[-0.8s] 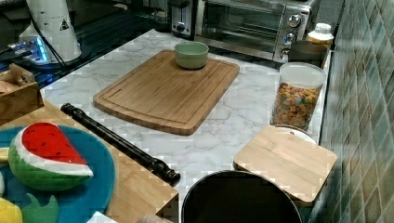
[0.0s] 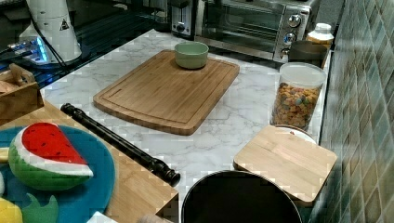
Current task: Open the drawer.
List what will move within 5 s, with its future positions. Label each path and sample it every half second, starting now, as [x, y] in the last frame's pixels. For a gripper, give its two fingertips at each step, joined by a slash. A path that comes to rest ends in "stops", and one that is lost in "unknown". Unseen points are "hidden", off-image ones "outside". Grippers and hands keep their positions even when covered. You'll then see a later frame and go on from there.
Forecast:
wooden drawer with black handle: [71, 185] [71, 185] [71, 185] [71, 185] [71, 185] [71, 185] [71, 185] [71, 185] [71, 185] [71, 184] [81, 177]
black robot gripper: outside outside [127, 105]/[166, 91] [114, 107]/[157, 94] [110, 116]/[155, 103] [111, 126]/[155, 114] [111, 136]/[156, 124] [107, 143]/[152, 138] [100, 147]/[145, 155] [95, 139]/[141, 147] [101, 130]/[148, 137]

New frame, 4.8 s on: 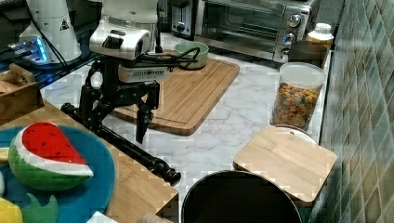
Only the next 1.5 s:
wooden drawer with black handle: [71, 184] [96, 166] [121, 149] [146, 131]
black robot gripper: [91, 135]/[139, 143] [117, 122]/[160, 129] [142, 109]/[181, 115] [168, 96]/[203, 101]

